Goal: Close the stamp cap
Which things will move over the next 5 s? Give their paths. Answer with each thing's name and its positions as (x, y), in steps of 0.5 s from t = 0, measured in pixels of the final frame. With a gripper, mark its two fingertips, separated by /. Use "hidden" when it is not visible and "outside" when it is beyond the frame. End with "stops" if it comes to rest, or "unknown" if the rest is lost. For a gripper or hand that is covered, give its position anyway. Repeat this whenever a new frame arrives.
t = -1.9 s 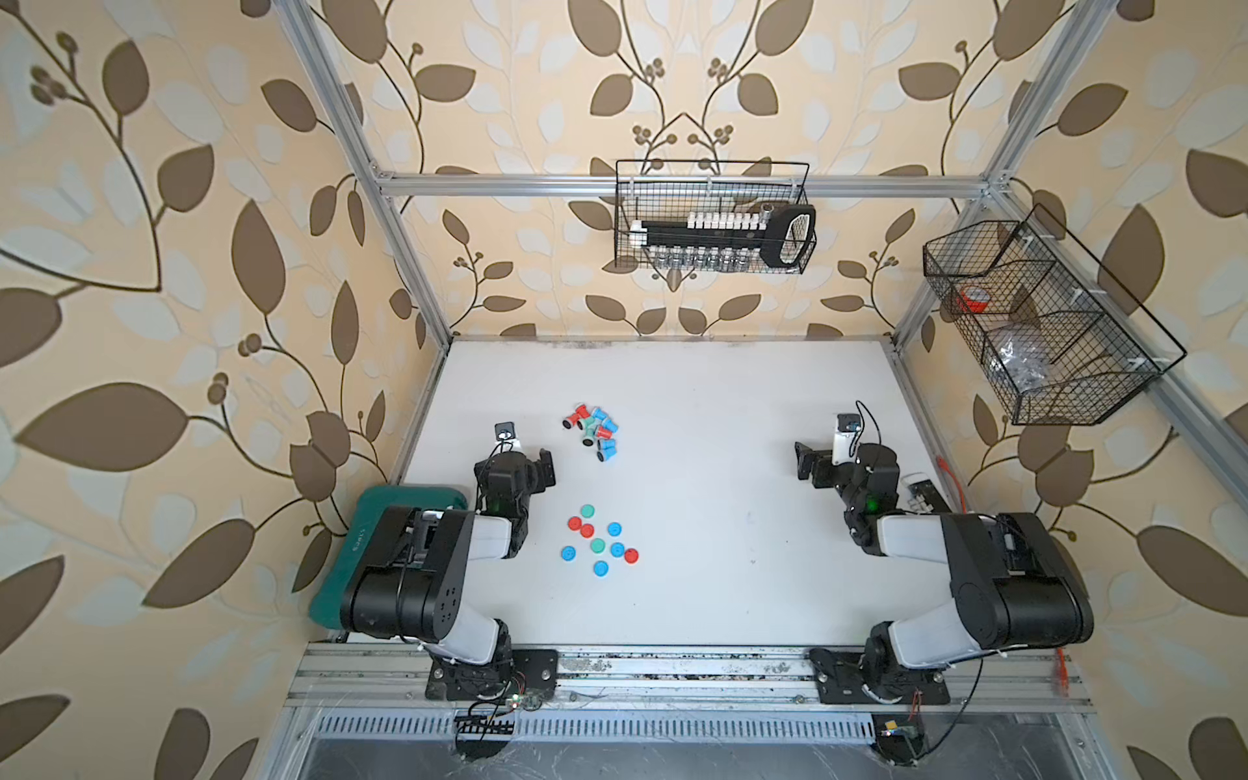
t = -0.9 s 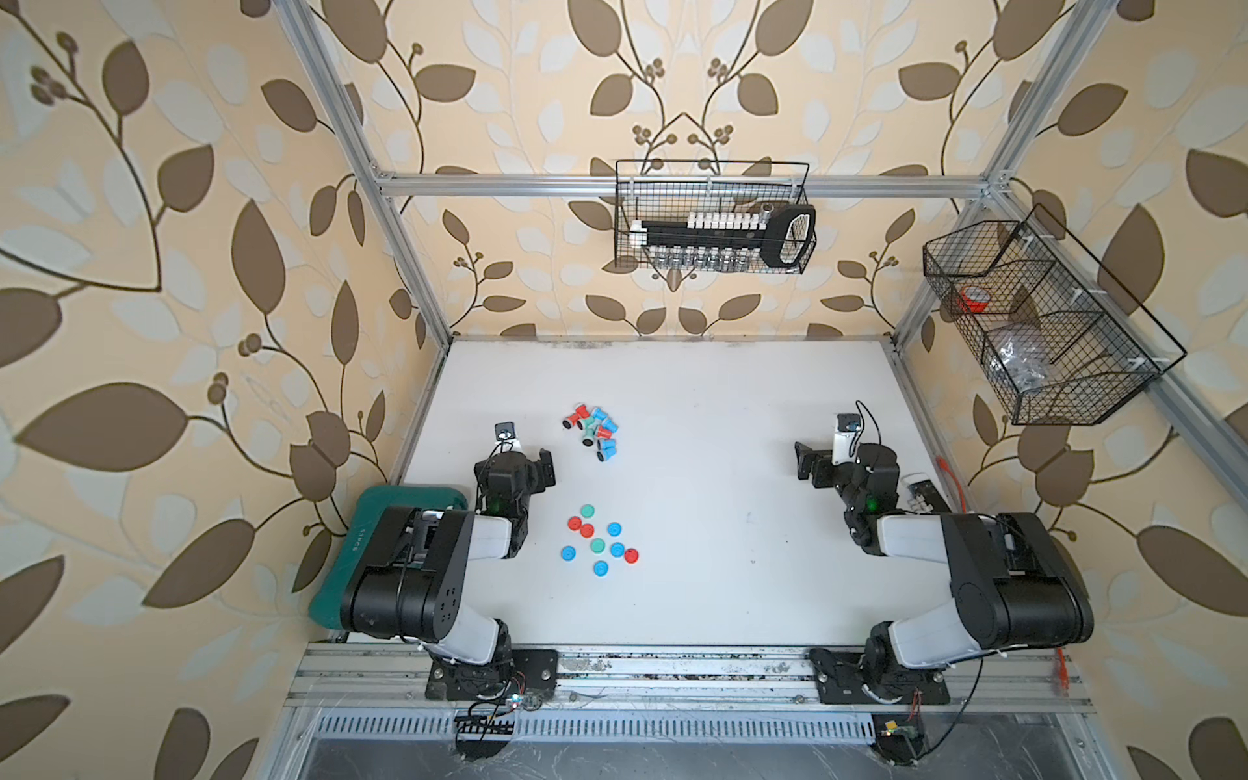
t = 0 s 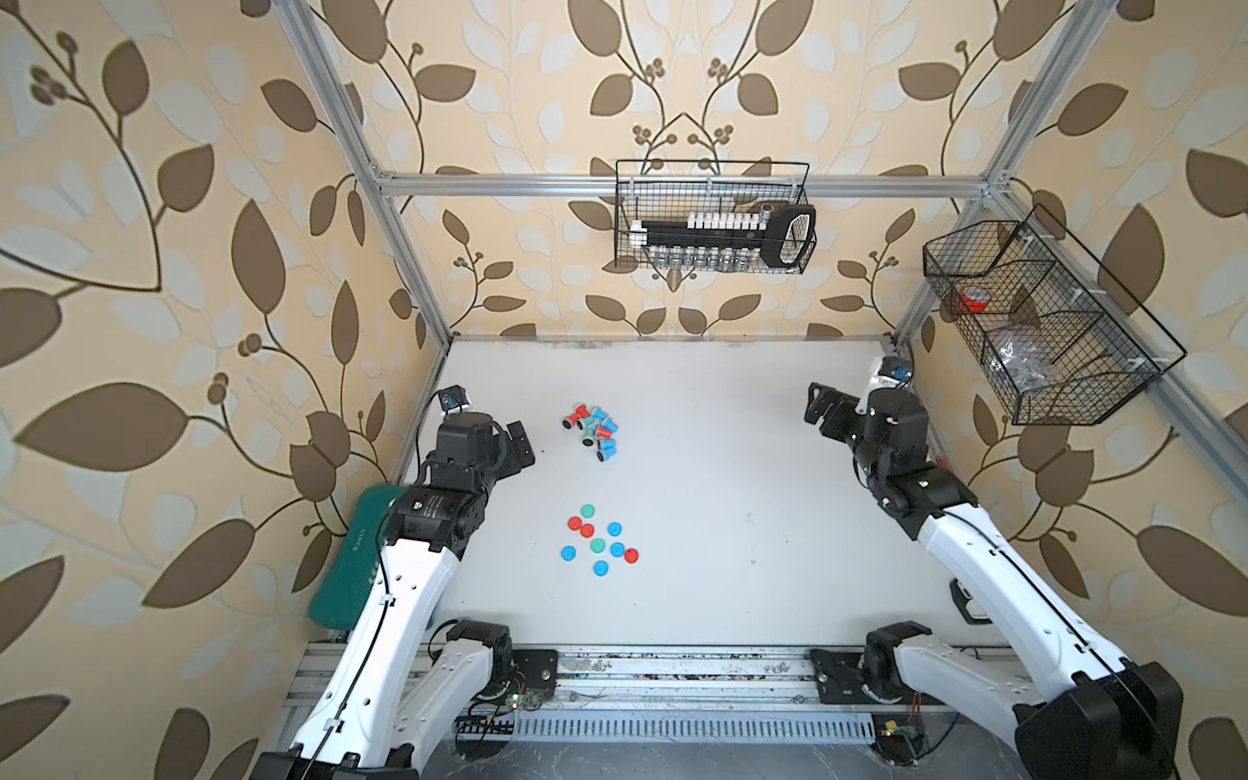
robot's left gripper: (464, 450)/(518, 431) (514, 477)/(552, 460) (586, 448)/(615, 441) (596, 445)/(621, 442) (597, 446)/(618, 446) (596, 454)/(616, 454) stops
robot's right gripper: (812, 389)/(862, 404) (754, 432)/(775, 434) (731, 424)/(752, 425) (749, 432)/(772, 433) (747, 431)/(769, 434) (752, 438)/(773, 440) (753, 435)/(775, 438) (755, 438)/(776, 442) (755, 439)/(776, 443) stops

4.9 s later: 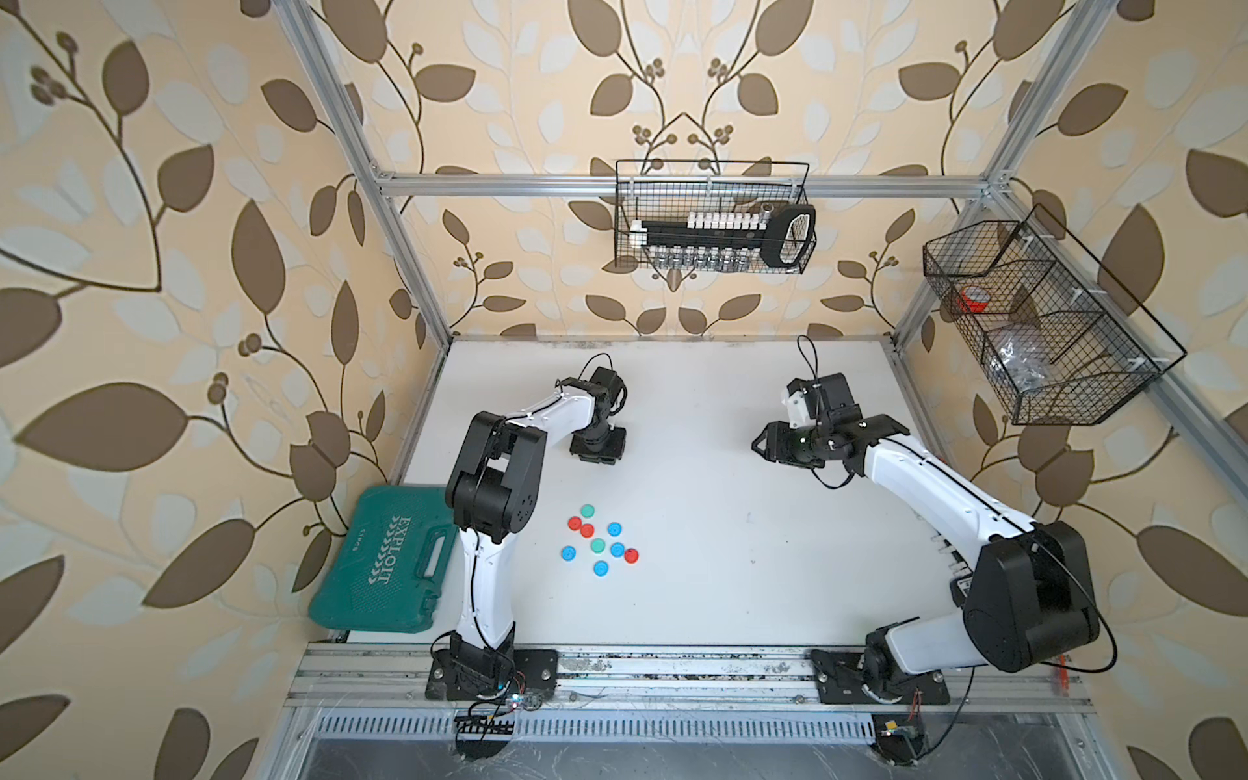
blue stamp: hidden hidden (651, 511) (667, 520) hidden hidden hidden hidden hidden hidden (700, 491)
robot's left gripper: (602, 462)/(613, 463) (611, 471)/(622, 474) (636, 510)/(646, 517) (650, 530)/(660, 540) (650, 531)/(660, 541) (647, 529)/(658, 539) (650, 524)/(660, 534) (652, 526)/(663, 536) (652, 532)/(662, 542) (647, 533)/(663, 549) (617, 510)/(652, 537)
robot's right gripper: (755, 446)/(776, 451) (746, 450)/(763, 455) (715, 502)/(725, 505) (677, 506)/(690, 510) (661, 511)/(673, 514) (660, 522)/(669, 526) (655, 524)/(663, 528) (657, 526)/(661, 529) (659, 533)/(662, 535) (660, 539)/(662, 540) (702, 490)/(706, 491)

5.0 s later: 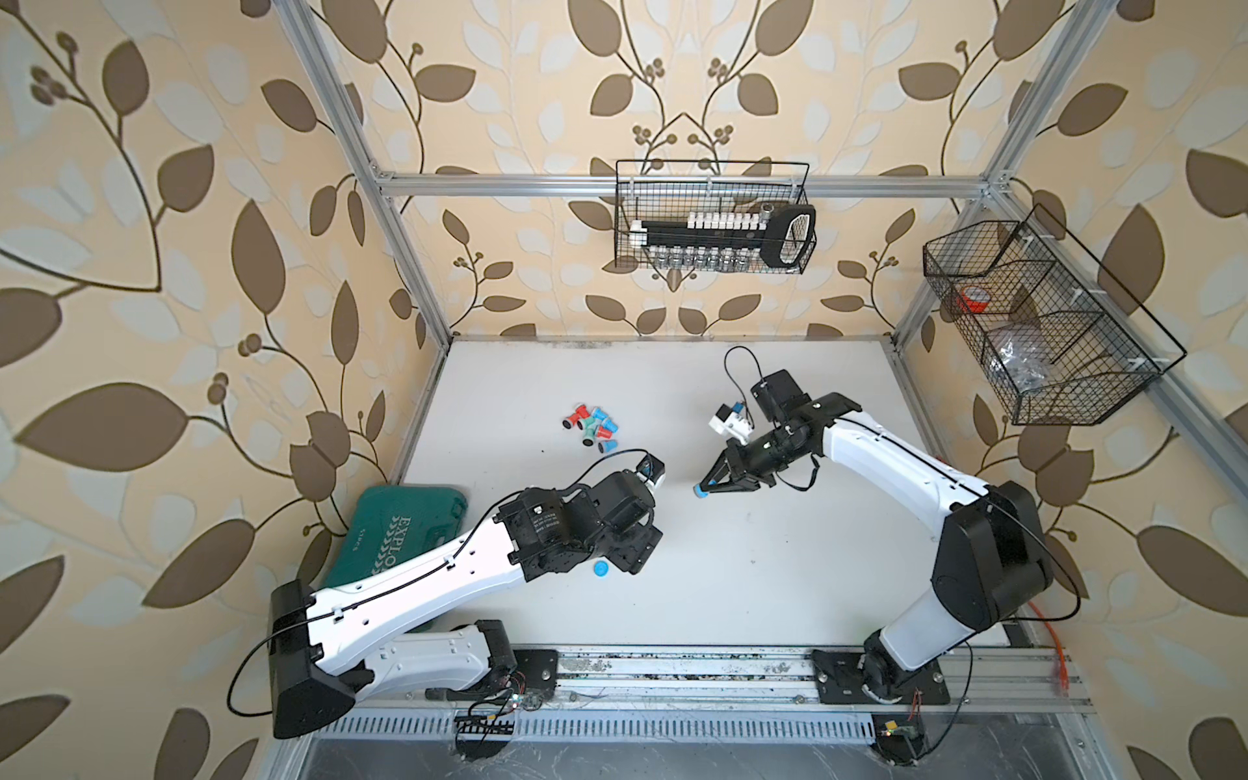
blue stamp: (700, 491) (716, 485) (721, 480) (721, 478) (721, 478) (737, 467) (753, 453) (763, 445) (765, 449) (770, 454) hidden
robot's left gripper: (617, 510)/(652, 537) (598, 521)/(613, 528) (607, 520)/(618, 526) (604, 525)/(615, 531) (605, 527)/(615, 532) (654, 524)/(663, 530) (697, 513)/(706, 519) (691, 528)/(700, 535) (695, 548)/(704, 554) (696, 554)/(706, 561) (635, 519)/(647, 523)
robot's right gripper: (702, 490)/(705, 491) (720, 483)/(724, 483) (724, 479)/(728, 480) (725, 478)/(729, 479) (724, 477)/(727, 478) (732, 469)/(736, 471) (759, 448)/(763, 450) (765, 446)/(769, 447) (767, 449)/(771, 450) (774, 455)/(777, 456) (741, 511)/(745, 510)

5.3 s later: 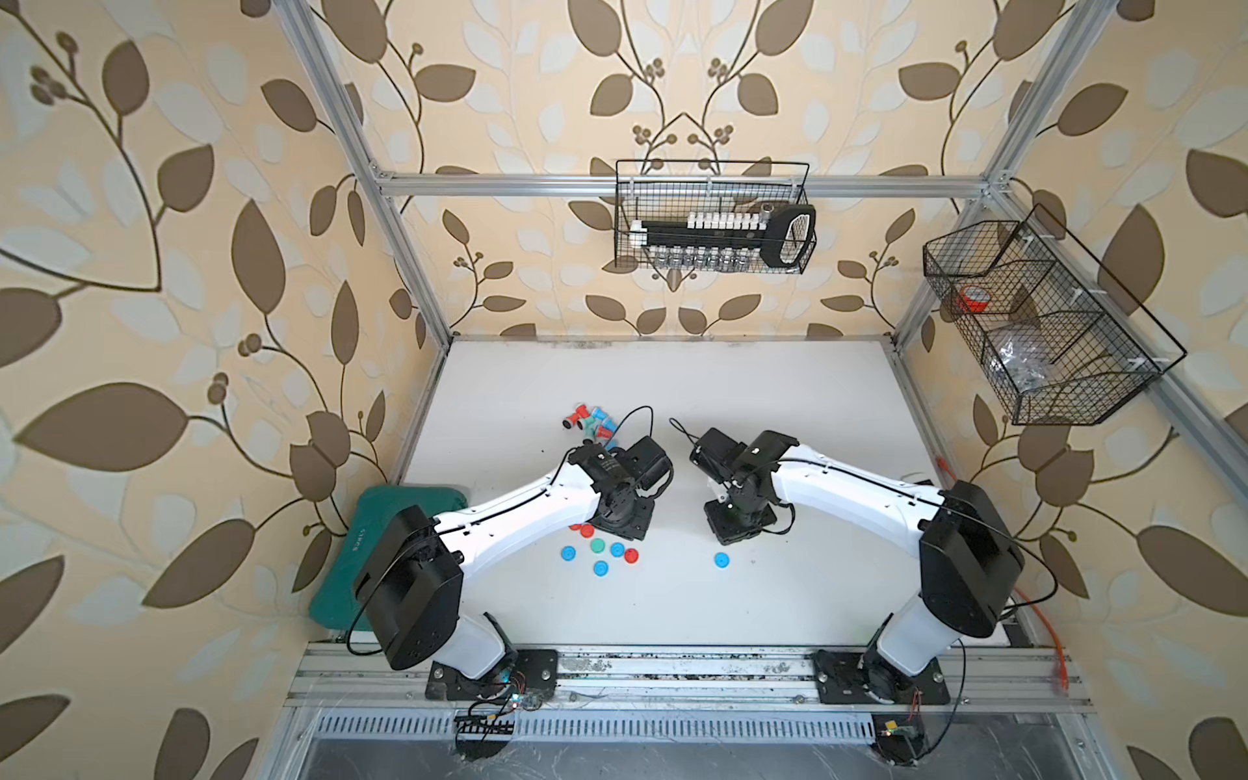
blue stamp: hidden hidden hidden hidden hidden hidden hidden (698, 505) (700, 429) stops
blue stamp cap: (721, 560) (721, 560) (721, 560) hidden hidden hidden hidden (698, 509) (700, 433) stops
robot's left gripper: (619, 521)/(631, 525) (612, 522)/(623, 525) (610, 521)/(622, 524) (609, 521)/(620, 523) (609, 520)/(620, 523) (608, 521)/(620, 524) (604, 520)/(615, 523) (591, 501)/(603, 502) (582, 504)/(595, 504) stops
robot's right gripper: (727, 538)/(732, 537) (719, 544)/(724, 543) (722, 554)/(726, 553) (722, 558)/(727, 556) (723, 560)/(728, 558) (723, 561)/(727, 559) (722, 560)/(727, 559) (698, 507)/(702, 506) (698, 432)/(702, 432) (711, 429)/(716, 428) (703, 428)/(726, 427)

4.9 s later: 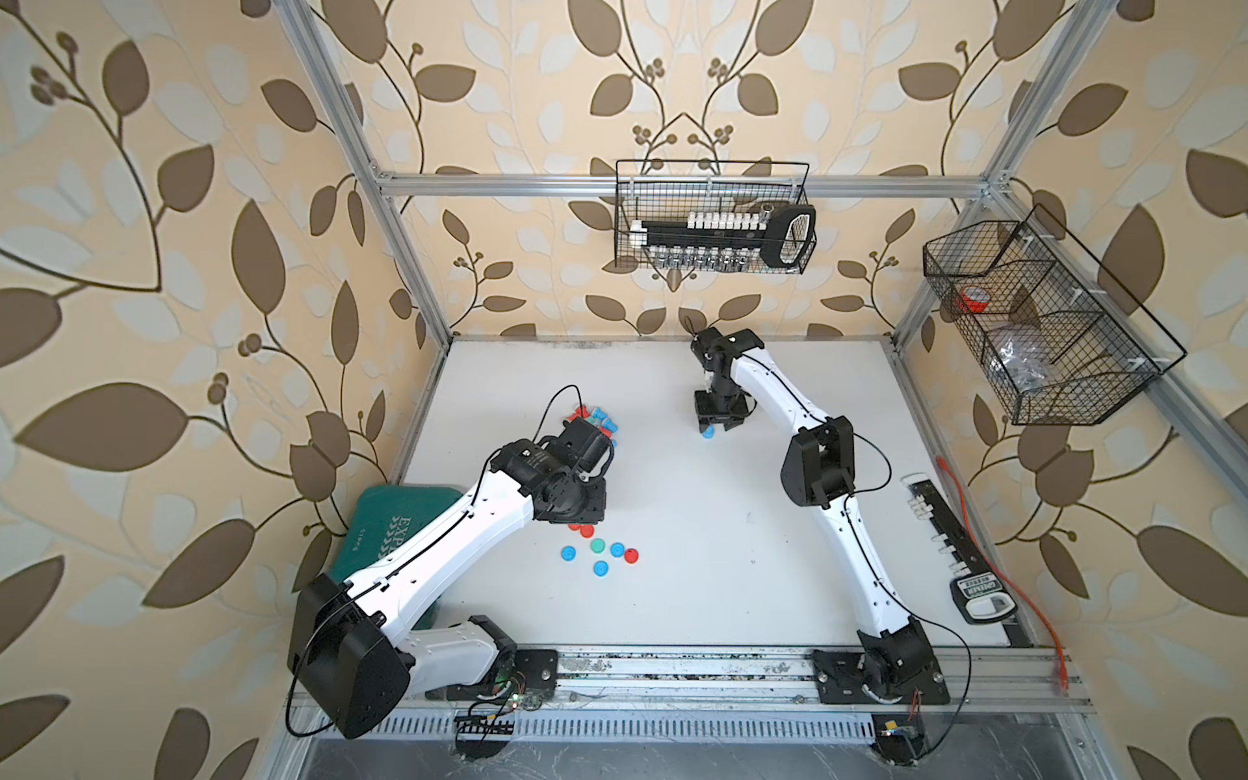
robot's left gripper: (577, 509)/(594, 510) (561, 477)/(579, 474) (580, 458)/(599, 454) (591, 441)/(611, 441) (596, 442)/(615, 443) (602, 445)/(621, 447) (607, 449)/(622, 450) (609, 452)/(621, 453) (610, 465)/(621, 467) (633, 484)/(646, 489) (650, 513)/(664, 520)
robot's right gripper: (704, 429)/(725, 428) (709, 406)/(737, 405) (689, 443)/(715, 440) (695, 441)/(719, 440) (702, 443)/(726, 444) (709, 445)/(732, 447) (712, 443)/(735, 445) (714, 447)/(736, 450) (715, 443)/(737, 448) (708, 471)/(725, 480) (679, 483)/(692, 491)

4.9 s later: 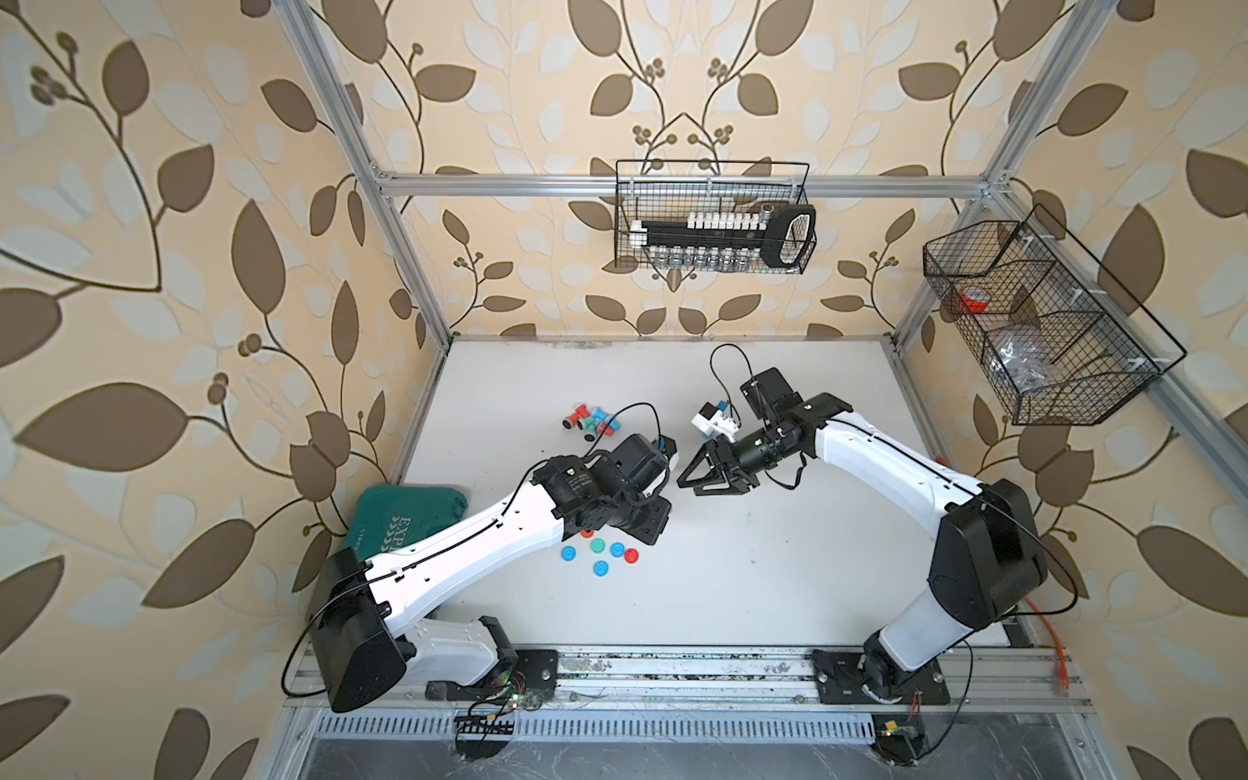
robot's left gripper: (650, 512)/(663, 519) (651, 516)/(665, 523) (650, 513)/(664, 520) (652, 513)/(666, 520) (651, 515)/(665, 522) (641, 512)/(669, 526) (617, 520)/(641, 529) (613, 552)/(620, 555) (609, 548)/(613, 550) (613, 550)/(616, 551) (623, 540)/(626, 541)
robot's right gripper: (681, 485)/(695, 492) (668, 499)/(680, 507) (660, 504)/(668, 510) (657, 507)/(661, 511) (659, 513)/(661, 515) (661, 515)/(663, 517) (704, 473)/(707, 474) (709, 484)/(712, 485) stops

